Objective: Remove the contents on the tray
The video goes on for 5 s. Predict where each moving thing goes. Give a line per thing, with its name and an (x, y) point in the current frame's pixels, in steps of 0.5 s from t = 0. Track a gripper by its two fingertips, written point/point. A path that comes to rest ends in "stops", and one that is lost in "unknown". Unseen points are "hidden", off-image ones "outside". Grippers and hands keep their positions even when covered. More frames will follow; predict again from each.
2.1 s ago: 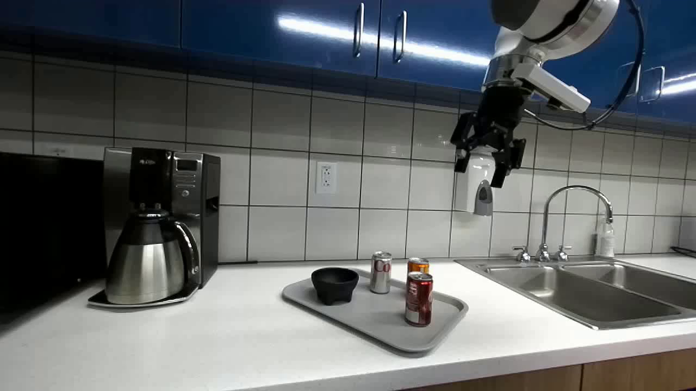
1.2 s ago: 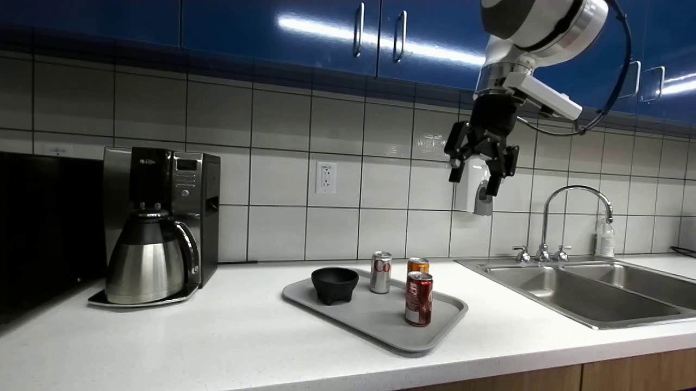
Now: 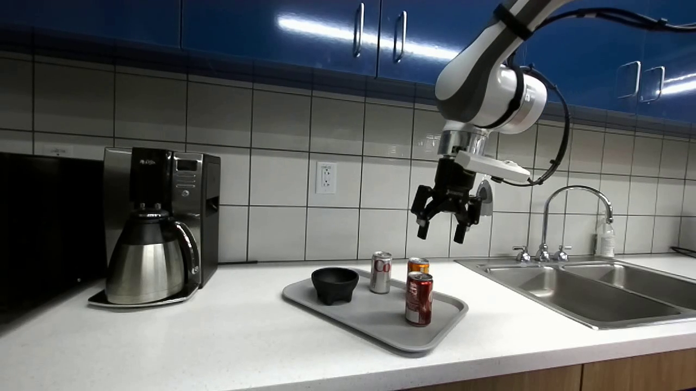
red soda can: (419, 299) (419, 299) (419, 299) (419, 299) (419, 299) (419, 299) (412, 294) (403, 288) (393, 282) (378, 284) (362, 292)
gripper: (456, 242)/(424, 239) (453, 256)/(421, 255) (446, 263)/(416, 265) (438, 272)/(408, 274) (435, 281)/(406, 284) (433, 287)/(404, 292) (428, 294)/(409, 297) (419, 285)/(400, 289) (404, 274)/(385, 278) (386, 278)/(367, 283) (371, 283)/(352, 289)

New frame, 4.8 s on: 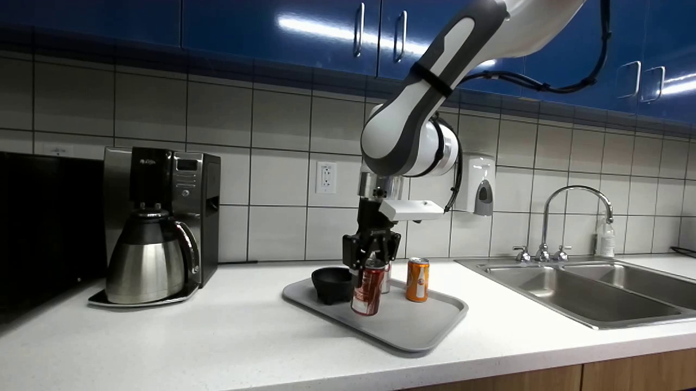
red soda can: (369, 288) (352, 298) (336, 308) (325, 315) stops
gripper: (377, 280)/(358, 286) (360, 289)/(341, 295) (342, 300)/(322, 308) (333, 306)/(313, 315) (332, 296)/(302, 309) (326, 283)/(296, 294) (342, 256)/(313, 264) (379, 242)/(352, 247) (402, 240)/(377, 245) (406, 240)/(380, 245) (398, 241)/(372, 247)

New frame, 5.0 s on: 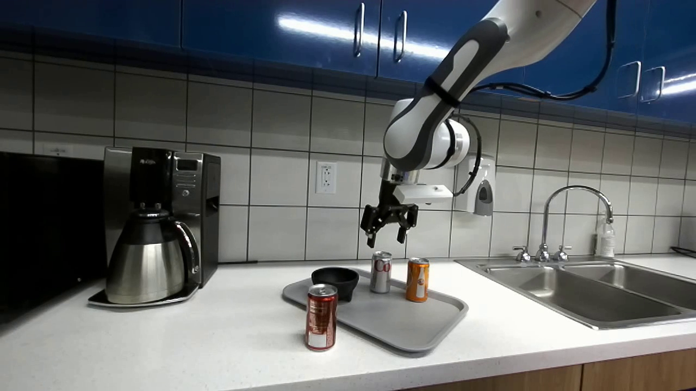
silver soda can: (381, 273) (381, 273) (381, 273) (381, 273) (381, 273) (381, 273) (381, 273) (380, 272) (380, 267) (385, 258) (394, 251)
gripper: (398, 241)/(372, 247) (400, 240)/(374, 245) (401, 246)/(376, 251) (397, 252)/(372, 257) (397, 258)/(372, 263) (395, 258)/(371, 264) (390, 263)/(374, 267) (389, 263)/(373, 267) (387, 257)/(370, 261) (392, 249)/(376, 253) (403, 243)/(386, 246)

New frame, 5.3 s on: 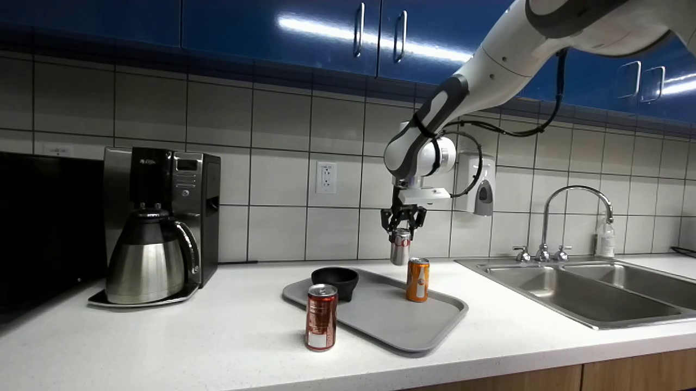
silver soda can: (400, 248) (416, 249) (423, 251) (427, 254) (430, 257) (433, 261) (433, 267) stops
gripper: (409, 239)/(393, 242) (424, 239)/(407, 242) (433, 242)/(416, 244) (434, 246)/(418, 247) (438, 250)/(422, 252) (442, 251)/(424, 253) (446, 248)/(422, 251) (444, 239)/(420, 241) (439, 232)/(415, 234) (436, 234)/(411, 236) (432, 239)/(408, 242)

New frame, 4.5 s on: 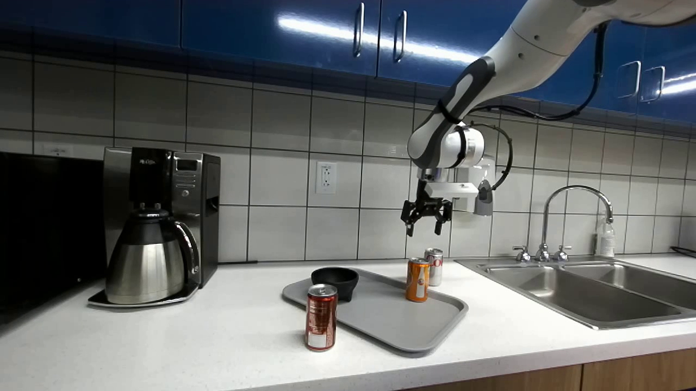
gripper: (436, 234)/(411, 236) (433, 239)/(408, 241) (429, 243)/(404, 246) (429, 249)/(404, 252) (431, 254)/(406, 258) (430, 260)/(405, 264) (428, 265)/(402, 269) (425, 268)/(399, 271) (430, 268)/(404, 271) (430, 272)/(407, 275) (427, 275)/(409, 278)

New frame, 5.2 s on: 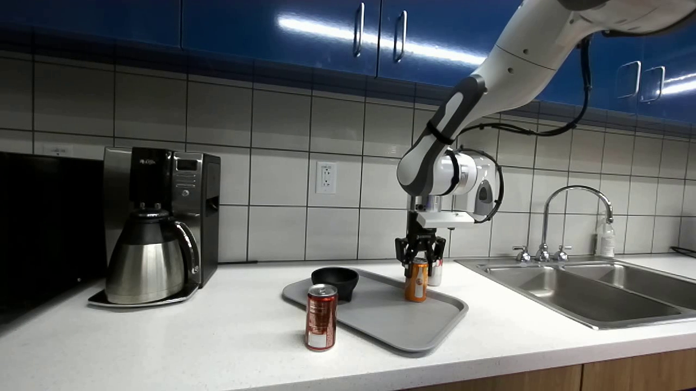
orange soda can: (416, 280) (418, 274) (419, 269) (428, 267) (439, 266) (450, 266) (460, 267) (465, 269) (468, 272) (470, 275) (471, 278)
gripper: (427, 275)/(409, 277) (427, 270)/(409, 272) (429, 265)/(411, 267) (438, 263)/(420, 265) (450, 262)/(431, 263) (461, 262)/(442, 263) (472, 263)/(453, 263) (477, 266)/(457, 266) (479, 269)/(459, 270) (483, 272)/(463, 272) (484, 275)/(464, 275)

